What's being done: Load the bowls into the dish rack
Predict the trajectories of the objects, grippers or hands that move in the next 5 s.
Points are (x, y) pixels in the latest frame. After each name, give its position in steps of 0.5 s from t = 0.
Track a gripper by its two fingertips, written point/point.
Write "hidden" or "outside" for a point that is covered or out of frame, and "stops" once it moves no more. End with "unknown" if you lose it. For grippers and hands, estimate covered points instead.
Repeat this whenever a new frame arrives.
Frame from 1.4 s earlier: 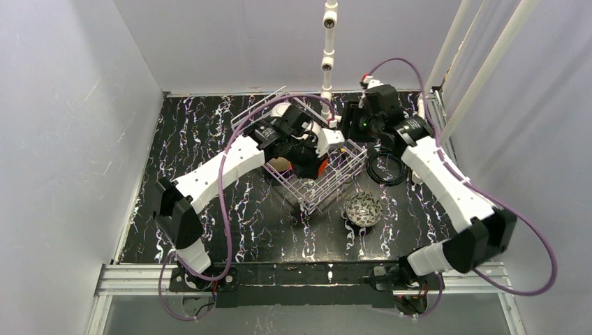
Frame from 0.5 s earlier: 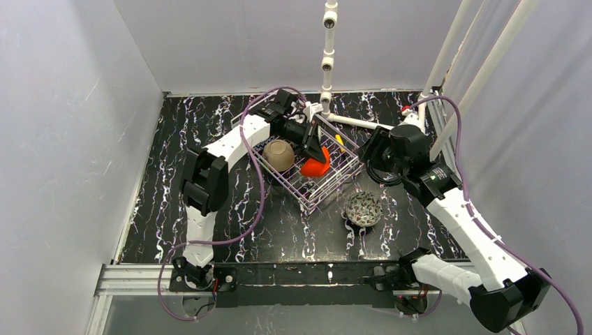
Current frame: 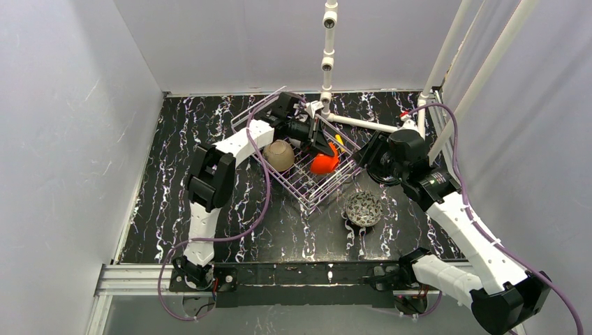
orange bowl: (325, 160) (326, 162) (327, 163) (328, 165) (326, 164) (319, 164) (314, 164) (310, 163) (310, 162) (313, 162) (319, 161)
robot's left gripper: (334, 156)/(335, 156) (336, 160)/(336, 159) (336, 162)/(336, 161) (337, 161)/(337, 160) (334, 159)/(335, 158) (323, 156)/(325, 153) (314, 155)/(321, 150) (303, 146)/(314, 144) (301, 156)/(321, 159) (306, 156)/(321, 159) (319, 149)/(330, 151)
robot's right gripper: (353, 155)/(364, 160) (351, 154)/(362, 159) (349, 154)/(359, 159) (347, 154)/(357, 159) (347, 154)/(357, 159) (347, 154)/(356, 159) (346, 154)/(355, 159) (345, 154)/(355, 160) (345, 158)/(355, 163) (346, 159)/(356, 164) (358, 174)/(369, 180)

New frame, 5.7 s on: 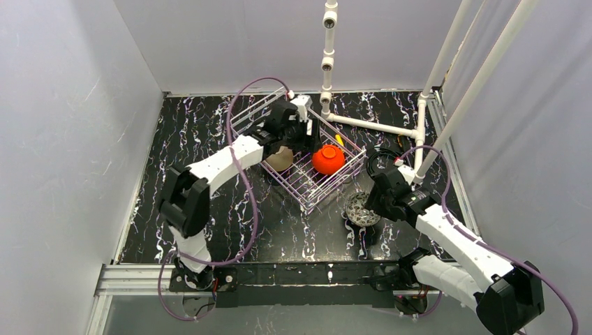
pink bowl with patterned interior: (363, 209) (365, 209) (366, 210) (364, 205) (359, 189) (354, 176) (353, 170) (354, 172) (350, 176) (329, 166) (309, 157)
robot's left gripper: (303, 142)/(322, 145) (267, 117)/(296, 123) (268, 127)/(295, 136) (282, 138)/(303, 154) (320, 156)/(328, 186) (353, 182)/(348, 203) (347, 189)/(344, 196) (348, 192)/(347, 196) (344, 202)/(343, 206) (317, 167)/(319, 170) (314, 158)/(315, 158)
robot's right gripper: (368, 206)/(381, 212) (369, 209)/(380, 214) (378, 204)/(389, 211) (381, 214)/(381, 214) (379, 183)/(379, 183) (364, 177)/(364, 177) (363, 177)/(363, 177) (367, 178)/(367, 178) (358, 159)/(377, 164) (372, 149)/(390, 158) (372, 151)/(389, 161)

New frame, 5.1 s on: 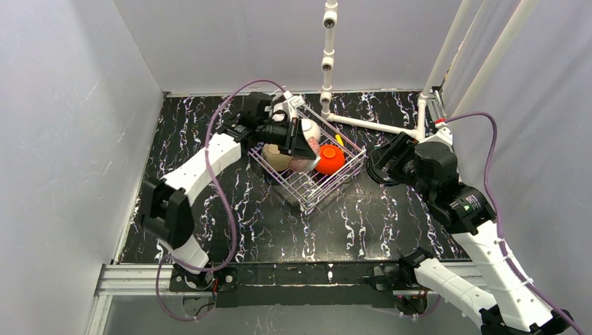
pink bowl with patterned interior: (304, 155) (306, 166) (307, 170) (308, 173) (307, 175) (304, 176) (300, 176) stops
robot's left gripper: (315, 157)/(317, 157) (316, 164)/(317, 163) (319, 168)/(320, 167) (318, 170)/(319, 169) (318, 173)/(319, 172) (316, 171)/(318, 169) (309, 166)/(313, 163) (302, 163)/(310, 160) (291, 156)/(303, 155) (288, 161)/(301, 161) (288, 165)/(299, 167)

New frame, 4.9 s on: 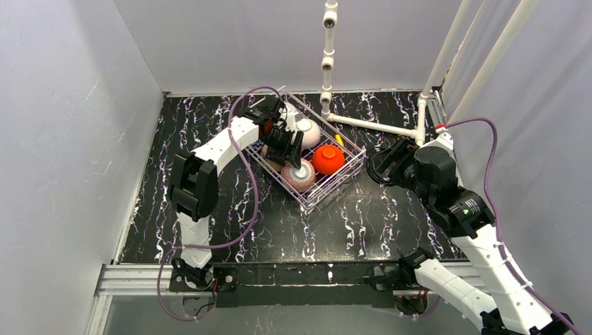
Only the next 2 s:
robot's left gripper: (287, 166)/(301, 168) (293, 169)/(299, 170) (287, 162)/(300, 165) (239, 137)/(269, 141) (157, 172)/(194, 167)
robot's right gripper: (374, 156)/(392, 166) (373, 156)/(391, 166) (373, 156)/(391, 166) (375, 152)/(395, 161) (388, 130)/(418, 137)

